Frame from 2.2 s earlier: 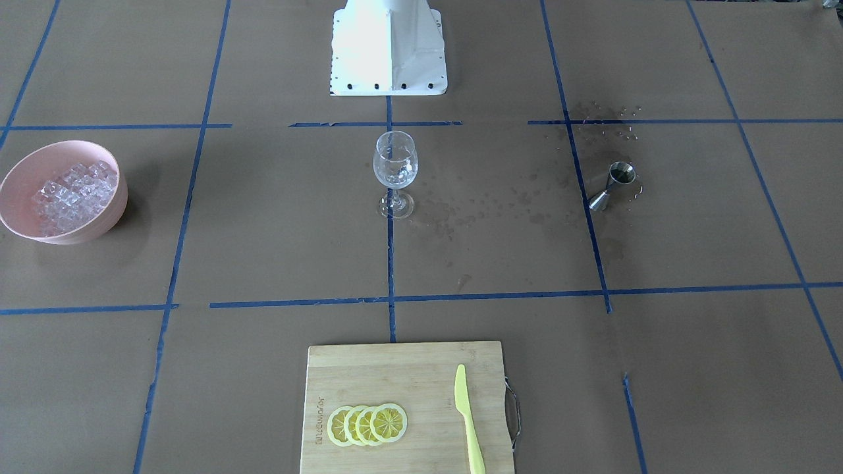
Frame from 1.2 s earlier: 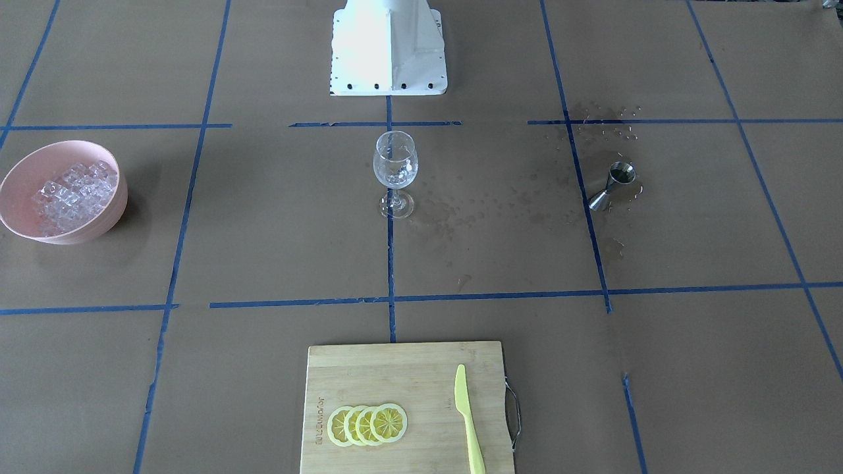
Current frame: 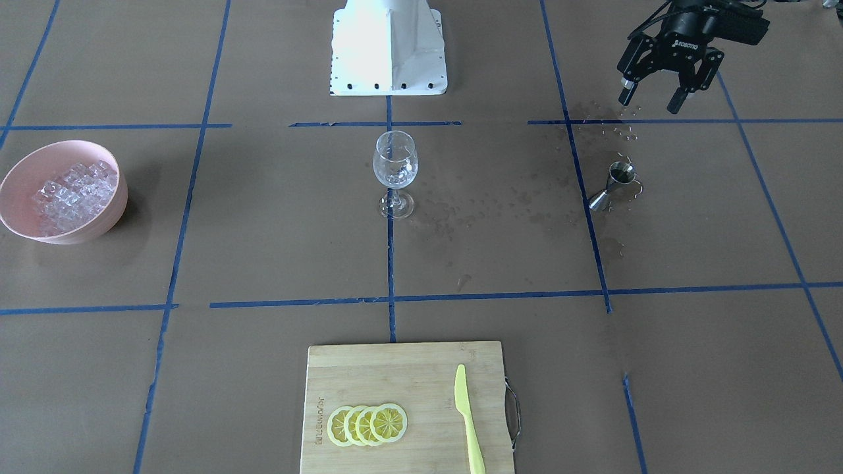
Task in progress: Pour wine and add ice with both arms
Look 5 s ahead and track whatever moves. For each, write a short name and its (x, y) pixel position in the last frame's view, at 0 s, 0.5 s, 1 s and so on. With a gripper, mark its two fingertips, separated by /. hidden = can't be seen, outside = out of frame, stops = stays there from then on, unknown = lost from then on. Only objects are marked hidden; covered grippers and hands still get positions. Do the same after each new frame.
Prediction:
robot's left gripper: (670, 113)/(625, 105) (636, 113)/(596, 110) (630, 128)/(591, 129) (629, 155)/(590, 158) (618, 170)/(580, 172) (612, 179)/(576, 182) (625, 187)/(589, 191) (627, 195)/(595, 199) (621, 200)/(604, 202) stops
robot's right gripper: outside outside outside outside outside outside (2, 166)/outside (12, 163)/outside (12, 163)/outside (13, 163)/outside (20, 168)/outside

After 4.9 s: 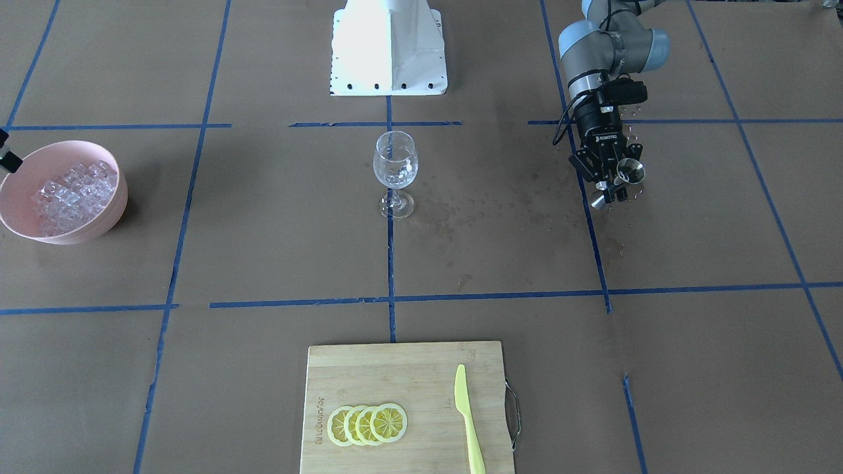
steel jigger: (618, 184) (581, 176) (544, 167) (506, 158) (475, 150) (452, 142) (444, 134) (437, 126) (438, 128) stops
robot's left gripper: (623, 201)/(613, 202) (594, 197)/(582, 198) (567, 190)/(554, 191) (513, 182)/(499, 181) (465, 174)/(452, 171) (460, 171)/(447, 169) (461, 159)/(448, 159) (444, 148)/(433, 148) (443, 149)/(434, 150) (448, 149)/(441, 152) (450, 149)/(445, 152)
robot's right gripper: (19, 167)/outside (25, 170)/outside (31, 175)/outside (38, 169)/outside (51, 170)/outside (60, 170)/(9, 168) (67, 169)/(17, 167) stops

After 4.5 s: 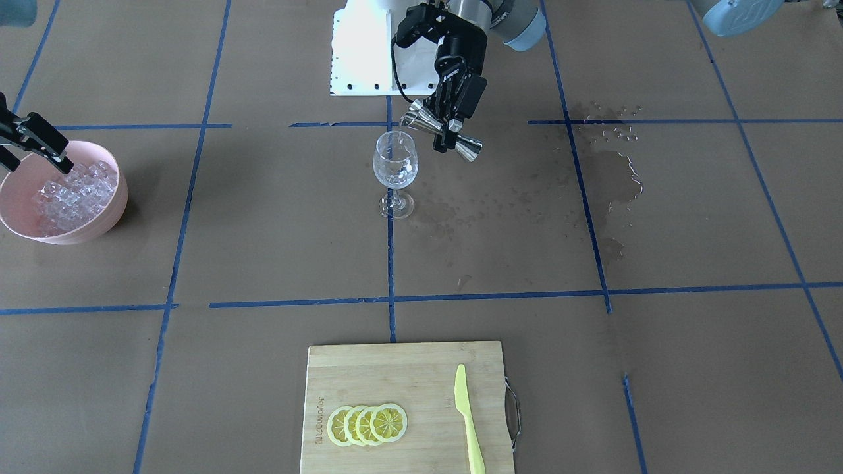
steel jigger: (440, 132) (444, 130) (446, 129) (443, 127) (441, 124) (440, 121) (446, 119) (463, 117) (481, 114) (497, 111) (507, 107)
robot's left gripper: (448, 149)/(441, 152) (450, 149)/(445, 152) (453, 146)/(450, 151) (451, 146)/(449, 152) (444, 141)/(442, 146) (443, 137)/(439, 142) (445, 137)/(438, 141) (452, 133)/(442, 136) (481, 138)/(469, 137) (503, 130)/(489, 128) (511, 126)/(497, 124)
robot's right gripper: (69, 170)/(19, 168) (69, 170)/(20, 168) (69, 172)/(20, 169) (69, 172)/(20, 170) (69, 173)/(20, 170) (70, 174)/(21, 171) (71, 174)/(21, 172) (69, 178)/(19, 175) (73, 185)/(22, 180) (75, 185)/(24, 181) (73, 197)/(24, 193)

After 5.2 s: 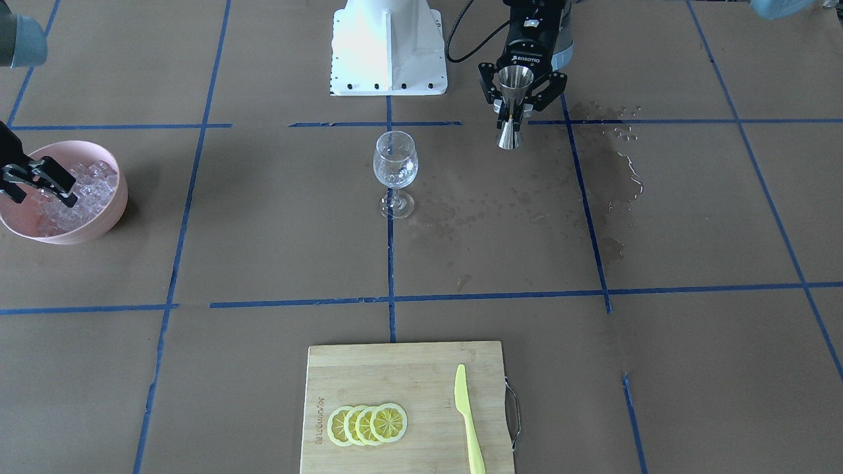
steel jigger: (511, 105) (515, 108) (518, 110) (522, 113) (525, 116) (561, 127) (600, 140) (624, 152) (628, 160) (632, 167) (631, 172)
clear ice cube: (62, 184) (62, 184) (62, 184) (62, 184) (62, 184) (62, 180) (62, 175) (66, 169) (71, 160) (77, 150) (79, 147)
robot's left gripper: (516, 128)/(502, 126) (516, 131)/(503, 128) (518, 133)/(505, 130) (520, 134)/(507, 131) (525, 138)/(512, 135) (556, 153)/(544, 149) (599, 161)/(588, 158) (632, 172)/(622, 170) (648, 178)/(638, 178) (638, 187)/(627, 186) (630, 192)/(620, 191)
robot's right gripper: (73, 203)/(25, 199) (84, 202)/(38, 198) (87, 198)/(46, 193) (75, 196)/(62, 195) (74, 186)/(61, 185) (71, 177)/(58, 176) (73, 174)/(60, 174) (81, 169)/(68, 169) (90, 160)/(76, 161) (94, 151)/(81, 152) (96, 149)/(83, 150)

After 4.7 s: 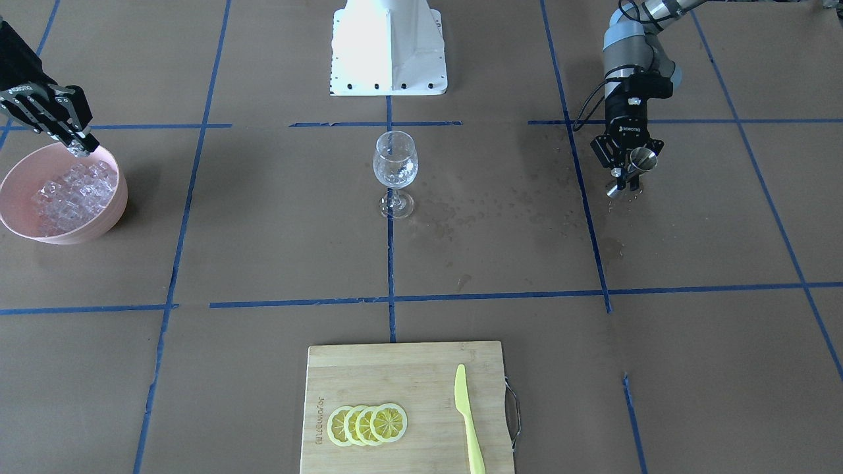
steel jigger: (634, 170) (630, 173) (626, 176) (622, 179) stops
clear ice cube: (79, 147) (79, 147) (80, 147) (80, 147) (81, 146) (82, 145) (85, 144) (122, 138) (202, 127) (282, 117) (338, 117)
robot's left gripper: (634, 189)/(624, 189) (628, 193)/(618, 192) (626, 194)/(616, 193) (626, 194)/(612, 193) (629, 194)/(604, 192) (631, 192)/(588, 186) (643, 176)/(600, 168) (632, 164)/(590, 153) (639, 141)/(598, 127) (642, 125)/(604, 110) (646, 105)/(606, 91)
robot's right gripper: (95, 150)/(82, 151) (96, 149)/(83, 150) (96, 148)/(83, 149) (97, 148)/(84, 149) (97, 148)/(84, 149) (98, 148)/(85, 149) (103, 145)/(90, 146) (111, 143)/(98, 145) (164, 135)/(152, 139) (285, 116)/(271, 120) (371, 117)/(357, 120)

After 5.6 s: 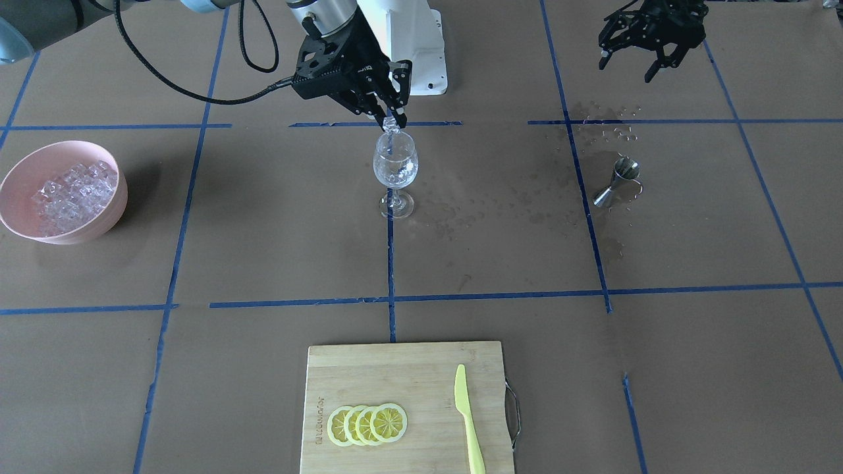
clear ice cube: (391, 125) (393, 145) (395, 165) stops
robot's left gripper: (644, 80)/(602, 68) (644, 68)/(601, 56) (650, 50)/(605, 35) (707, 71)/(657, 52) (805, 158)/(747, 140) outside/(842, 219) outside outside outside outside outside
robot's right gripper: (404, 125)/(390, 128) (410, 124)/(386, 128) (416, 116)/(367, 124) (379, 117)/(327, 123) (335, 141)/(281, 146) (223, 198)/(163, 202) (52, 256)/outside outside outside outside outside

